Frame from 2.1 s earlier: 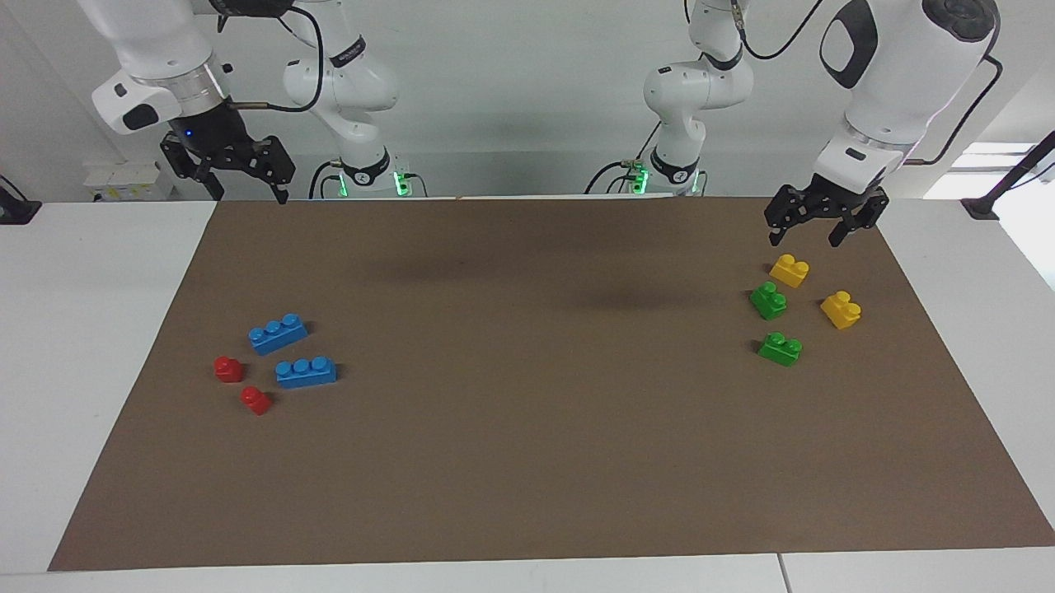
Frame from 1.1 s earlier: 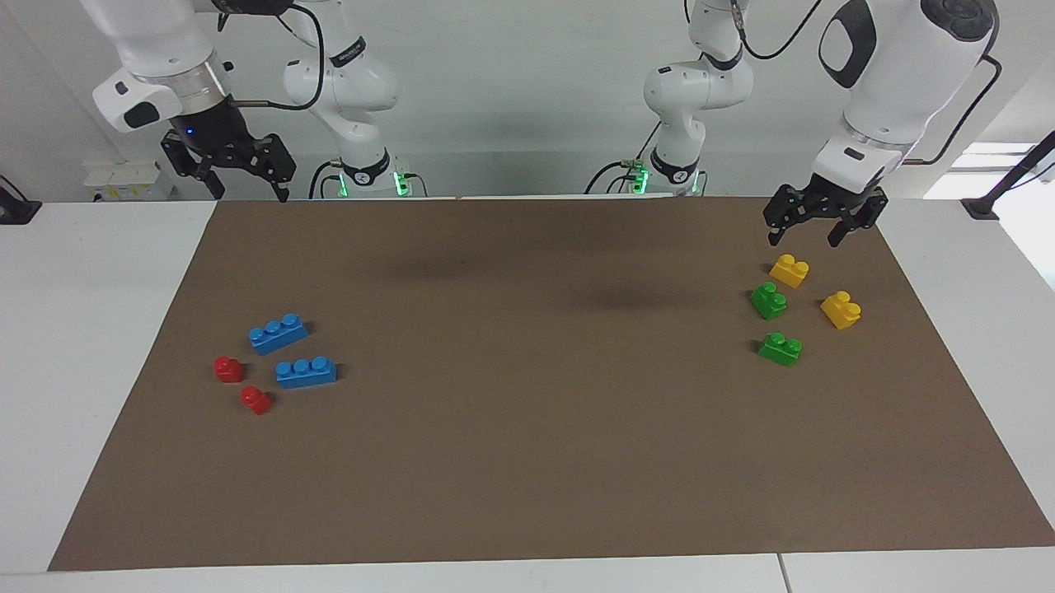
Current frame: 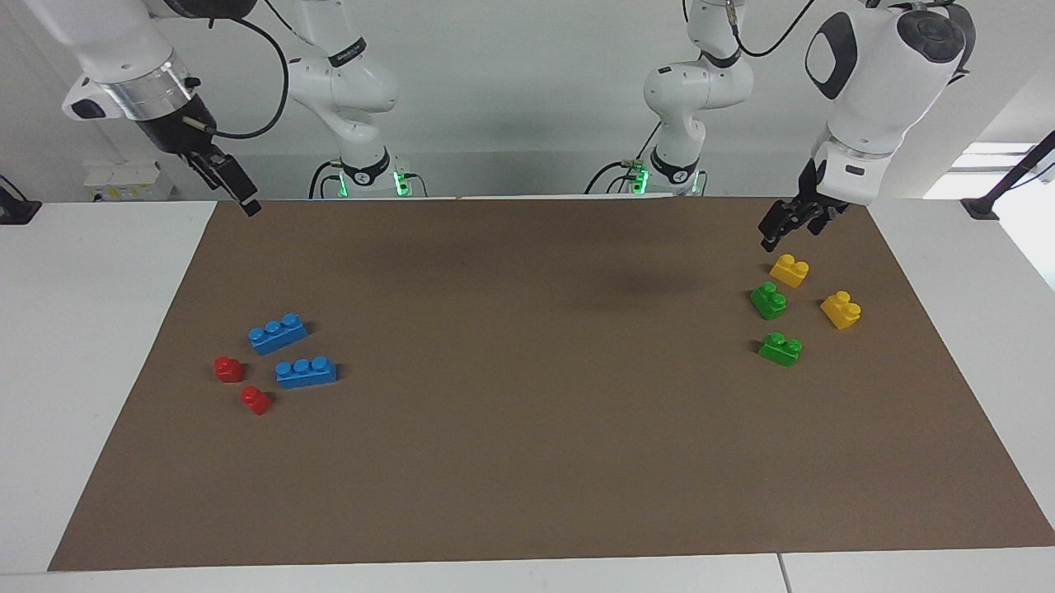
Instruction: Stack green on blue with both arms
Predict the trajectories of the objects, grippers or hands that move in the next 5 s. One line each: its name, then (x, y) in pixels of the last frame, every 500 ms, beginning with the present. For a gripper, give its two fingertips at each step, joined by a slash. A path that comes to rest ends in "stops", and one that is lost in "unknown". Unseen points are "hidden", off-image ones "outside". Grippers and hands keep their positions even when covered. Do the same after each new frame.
robot's left gripper: (770, 247)/(813, 231) (772, 260)/(801, 234) (776, 276)/(794, 248) (777, 316)/(790, 287) (777, 343)/(787, 313) (788, 352)/(795, 322) (792, 359)/(797, 329) (786, 365)/(789, 333) (785, 363)/(785, 330) (786, 364)/(786, 334) (786, 363)/(785, 339)
robot's right gripper: (218, 187)/(254, 211) (246, 199)/(256, 235) (248, 253)/(249, 294) (259, 305)/(259, 348) (270, 321)/(272, 362) (271, 330)/(273, 371) (275, 343)/(277, 383) (286, 348)/(287, 388) stops

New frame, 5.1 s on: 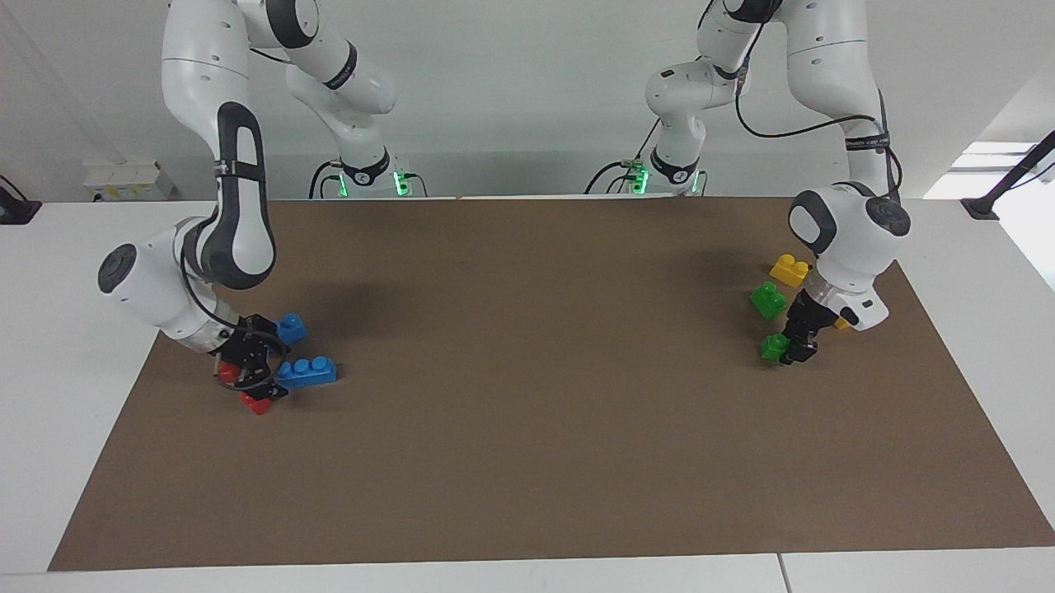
long blue brick: (307, 372) (307, 372) (308, 371) (312, 369) (385, 367) (465, 355) (515, 345) stops
green brick: (780, 349) (783, 348) (777, 347) (747, 333) (731, 307) (715, 288) (672, 276) (615, 271) (564, 280) (532, 300) (523, 316)
robot's left gripper: (787, 363)/(786, 342) (791, 362)/(790, 350) (784, 362)/(784, 350) (756, 349)/(756, 336) (740, 323)/(739, 309) (734, 302)/(733, 288) (679, 291)/(678, 277) (621, 283)/(619, 269) (575, 297)/(574, 284) (541, 314)/(540, 302) (534, 333)/(532, 319)
robot's right gripper: (287, 355)/(285, 394) (291, 358)/(288, 394) (295, 371)/(294, 386) (296, 373)/(296, 387) (371, 370)/(371, 385) (453, 354)/(451, 369) (506, 342)/(506, 356) stops

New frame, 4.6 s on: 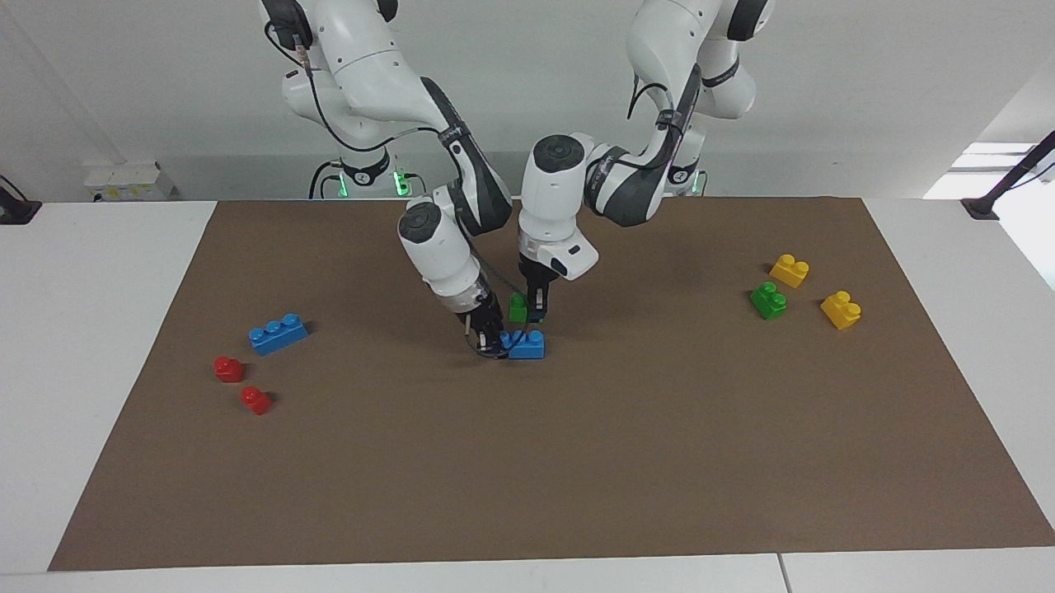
green brick: (523, 308) (523, 318) (524, 323) (523, 329) (523, 333) stops
robot's left gripper: (533, 323)/(532, 309) (534, 333)/(533, 320) (538, 337)/(536, 324) (536, 343)/(534, 330) (535, 347)/(533, 334) (546, 360)/(542, 331) (580, 367)/(573, 331) (642, 386)/(642, 347) (678, 389)/(696, 353) (728, 365)/(764, 338) (774, 328)/(824, 315)
robot's right gripper: (505, 344)/(505, 357) (505, 344)/(504, 358) (505, 344)/(504, 358) (505, 344)/(504, 358) (505, 344)/(504, 358) (502, 346)/(501, 359) (492, 341)/(488, 370) (475, 347)/(468, 379) (412, 329)/(409, 362) (299, 296)/(311, 325) (203, 259)/(242, 274)

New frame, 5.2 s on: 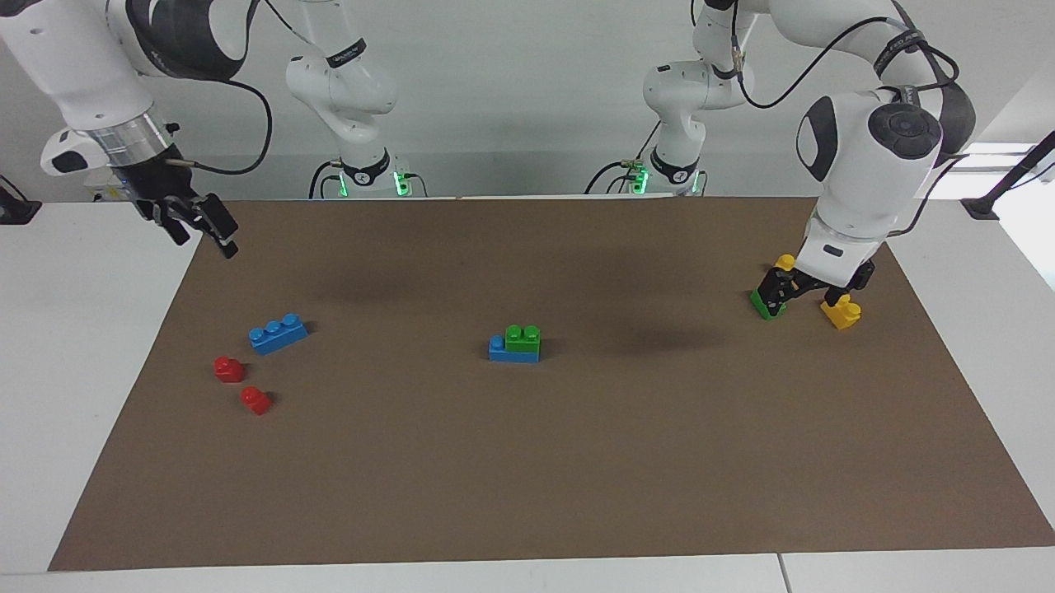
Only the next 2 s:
robot's left gripper: (776, 310)/(829, 301) (773, 257)/(830, 255) (764, 236)/(819, 236) (766, 240)/(821, 237) (776, 240)/(831, 236)
robot's right gripper: (186, 241)/(231, 253) (212, 194)/(269, 197) (225, 197)/(283, 198) (260, 202)/(321, 199) (229, 202)/(292, 204)

